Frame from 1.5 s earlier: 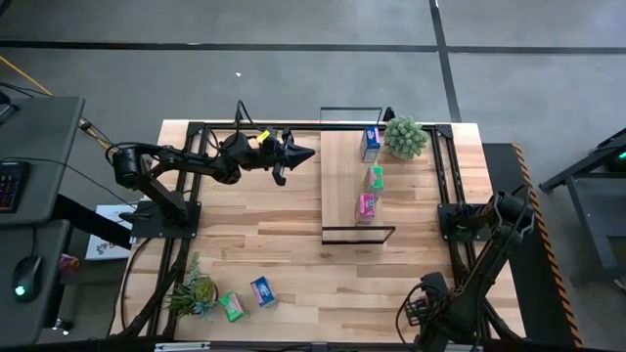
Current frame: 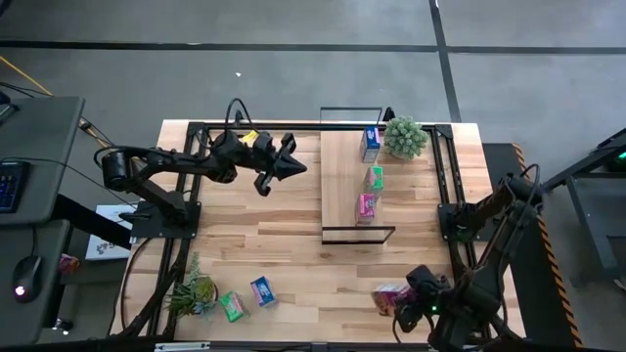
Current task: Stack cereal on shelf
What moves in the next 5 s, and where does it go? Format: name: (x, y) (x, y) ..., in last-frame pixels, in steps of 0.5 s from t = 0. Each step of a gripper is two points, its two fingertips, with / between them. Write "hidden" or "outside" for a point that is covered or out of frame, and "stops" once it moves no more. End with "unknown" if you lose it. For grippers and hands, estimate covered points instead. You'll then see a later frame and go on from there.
pink cereal box: (392, 298) (375, 256) (357, 214) (345, 192) (342, 198) (339, 202) stops
robot's left gripper: (307, 169)/(307, 169) (307, 172)/(307, 172) (310, 155)/(310, 155) (304, 147)/(304, 147) (301, 141)/(301, 141) (302, 139)/(302, 139) (303, 142)/(303, 142) (303, 142)/(303, 142) (303, 144)/(303, 144) (303, 152)/(303, 152) (318, 173)/(318, 173)
robot's right gripper: (397, 303)/(405, 297) (384, 300)/(389, 290) (364, 252)/(367, 240) (351, 188)/(357, 179) (341, 201)/(346, 191) (341, 204)/(343, 194) (340, 209)/(342, 199) (339, 210)/(342, 195) (345, 205)/(348, 189) (382, 204)/(387, 193) (384, 203)/(384, 202)

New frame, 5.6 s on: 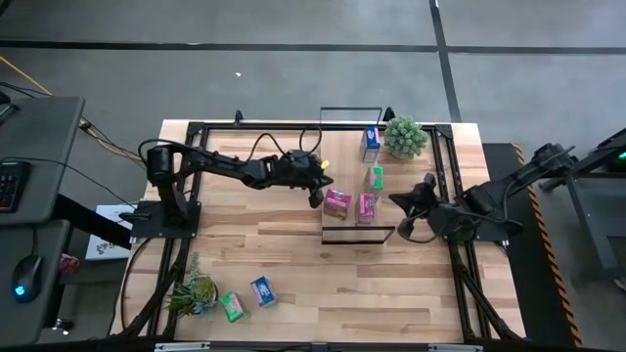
robot's left gripper: (333, 181)/(333, 181) (331, 194)/(331, 194) (331, 210)/(331, 210) (332, 219)/(332, 219) (336, 222)/(336, 222) (331, 196)/(331, 196) (302, 175)/(302, 175) (283, 175)/(283, 175) (284, 176)/(284, 176) (283, 178)/(283, 178) (284, 185)/(283, 188)
robot's right gripper: (389, 196)/(389, 196) (397, 193)/(397, 193) (397, 193)/(397, 193) (397, 193)/(397, 193) (397, 193)/(397, 193) (397, 193)/(397, 193) (396, 195)/(396, 195) (402, 181)/(402, 181) (406, 172)/(406, 172) (406, 170)/(406, 170) (395, 183)/(395, 183)

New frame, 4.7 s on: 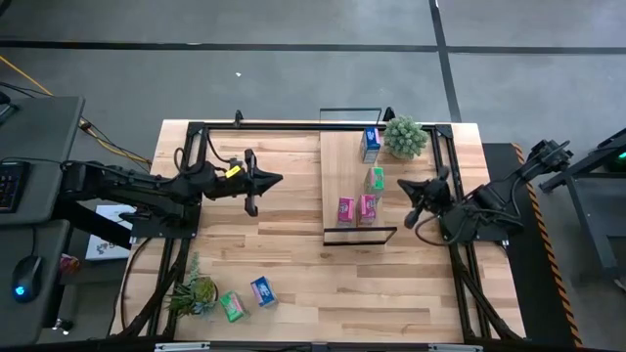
robot's left gripper: (283, 177)/(283, 177) (290, 194)/(288, 206) (292, 218)/(283, 242) (290, 227)/(279, 251) (288, 236)/(273, 257) (302, 246)/(285, 263) (298, 250)/(279, 266) (273, 285)/(253, 297) (277, 293)/(259, 303) stops

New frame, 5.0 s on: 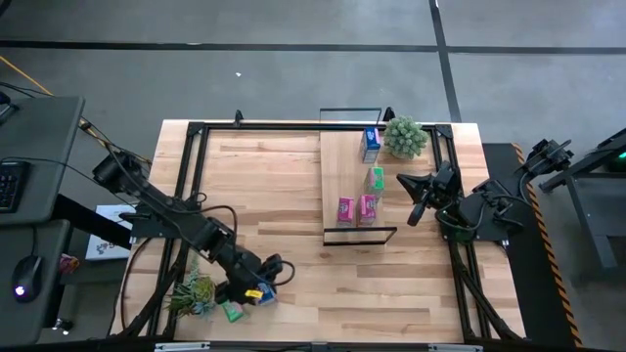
blue cereal box: (263, 291) (263, 291) hidden hidden hidden (302, 187) (329, 141) (342, 133) (344, 134) (346, 138) (348, 140)
robot's left gripper: (276, 293)/(256, 304) (275, 298)/(255, 307) (275, 291)/(255, 301) (277, 284)/(260, 293) (278, 271)/(270, 276) (295, 168)/(294, 179) (329, 135)/(331, 143) (340, 127)/(343, 134) (342, 127)/(345, 135) (344, 131)/(347, 140) (345, 131)/(349, 143)

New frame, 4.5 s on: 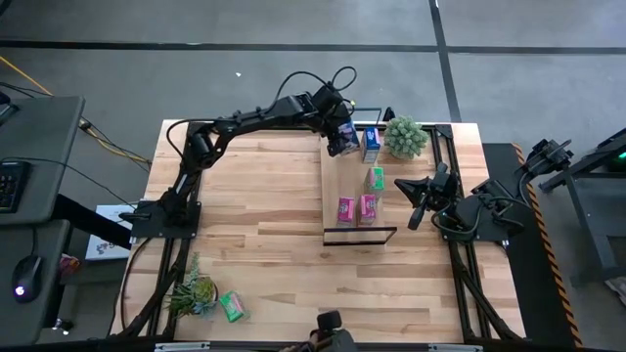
robot's left gripper: (344, 131)/(347, 140) (345, 131)/(349, 143) (340, 125)/(344, 137) (341, 127)/(342, 130) (356, 107)/(356, 107) (357, 100)/(357, 100) (346, 97)/(346, 97) (349, 110)/(349, 110) (347, 114)/(347, 114) (350, 125)/(350, 125) (342, 129)/(342, 129)

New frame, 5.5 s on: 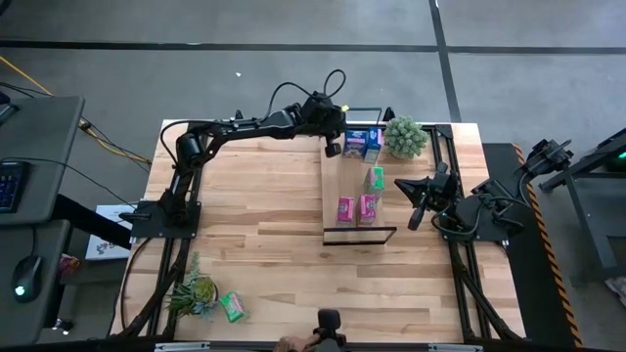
robot's right gripper: (395, 181)/(395, 181) (395, 181)/(395, 181) (395, 181)/(395, 181) (395, 180)/(395, 180) (395, 180)/(395, 180) (395, 180)/(395, 180) (395, 180)/(395, 180) (396, 178)/(396, 178) (395, 175)/(395, 175) (369, 157)/(369, 157) (356, 145)/(356, 145)

